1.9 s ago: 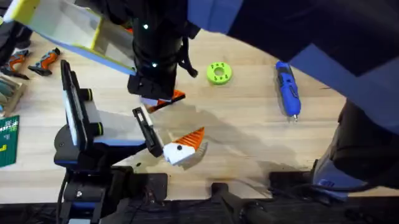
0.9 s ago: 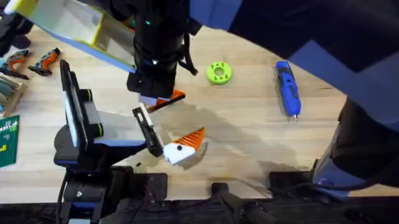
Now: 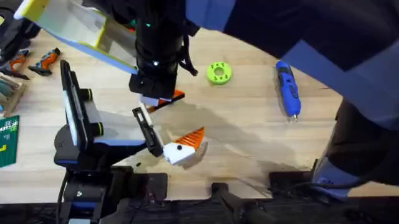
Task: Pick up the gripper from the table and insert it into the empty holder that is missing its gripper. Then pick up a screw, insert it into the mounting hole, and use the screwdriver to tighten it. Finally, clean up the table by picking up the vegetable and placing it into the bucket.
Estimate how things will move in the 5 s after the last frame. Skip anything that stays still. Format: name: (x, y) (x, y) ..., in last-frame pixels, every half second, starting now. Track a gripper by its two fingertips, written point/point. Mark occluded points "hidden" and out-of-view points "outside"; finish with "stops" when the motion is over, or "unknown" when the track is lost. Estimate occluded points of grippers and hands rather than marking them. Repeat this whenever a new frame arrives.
small black screw: hidden hidden (154, 97) (154, 97) (154, 97) (156, 100) (160, 109) (163, 114) stops
left gripper: (185, 95)/(204, 127) (185, 95)/(204, 128) (185, 95)/(204, 128) (185, 95)/(204, 128) (185, 95)/(204, 128) (186, 97)/(202, 124) (191, 105)/(197, 116) (193, 109)/(194, 111) stops
right gripper: (153, 95)/(153, 99) (153, 85)/(152, 111) (176, 65)/(181, 83) (246, 57)/(244, 75) (271, 56)/(269, 69) (287, 56)/(283, 66) (287, 57)/(282, 67) (285, 60)/(280, 69) (283, 67)/(275, 75) (289, 73)/(272, 79) (296, 80)/(269, 84)

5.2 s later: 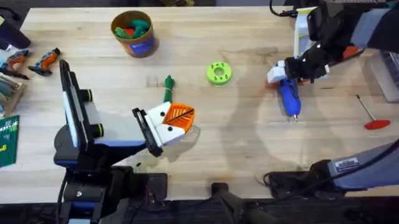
blue electric screwdriver: (288, 90) (288, 89) (284, 78) (276, 49) (268, 20) (225, 9) (191, 21) (168, 40) (151, 50) (143, 51) (140, 54)
right gripper: (298, 82)/(267, 85) (293, 81)/(273, 84) (290, 80)/(277, 82) outside outside outside outside (160, 6)/(156, 12) (140, 26)/(137, 48) (133, 31)/(132, 61) (131, 34)/(129, 66)

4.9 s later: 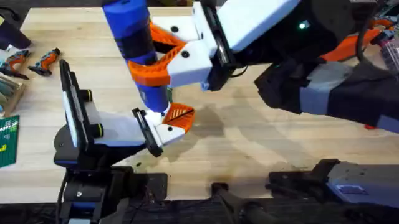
blue electric screwdriver: (140, 54) (139, 55) (139, 56) (139, 57) (144, 56) (168, 44) (192, 32) (232, 24) (272, 55) (276, 76) (276, 76)
small black screw: (163, 114) (163, 114) (163, 114) (163, 114) (163, 114) (163, 114) (163, 114) (163, 114) (163, 114) (163, 114) (154, 97)
left gripper: (193, 109)/(194, 111) (193, 109)/(194, 111) (193, 109)/(194, 111) (193, 109)/(194, 111) (193, 109)/(194, 111) (193, 109)/(194, 111) (193, 109)/(194, 111) (193, 109)/(194, 111) (193, 109)/(194, 111) (193, 109)/(194, 111) (185, 94)/(204, 129)
right gripper: (131, 34)/(129, 66) (131, 35)/(129, 67) (131, 37)/(130, 69) (131, 38)/(130, 70) (131, 39)/(130, 71) outside outside (219, 0)/(210, 1) (264, 51)/(254, 62) (267, 73)/(261, 87) (262, 62)/(256, 77)

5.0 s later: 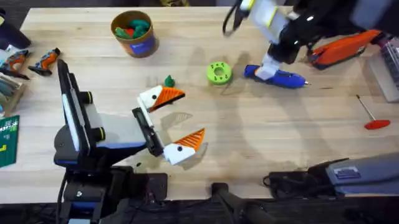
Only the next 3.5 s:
green toy vegetable bundle: (169, 90) (169, 90) (169, 90) (169, 90) (168, 90) (168, 90) (158, 69) (128, 20)
small black screw: (154, 97) (142, 89) (122, 65) hidden hidden hidden hidden hidden
left gripper: (185, 94)/(204, 129) (173, 81)/(198, 108) (152, 67)/(185, 78) (153, 66)/(179, 76) (158, 75)/(176, 82) (163, 86)/(174, 90) (154, 66)/(164, 70) (124, 18)/(134, 20)
right gripper: (262, 62)/(256, 77) (271, 50)/(264, 60) (274, 67)/(267, 75) (286, 74)/(279, 82) stops

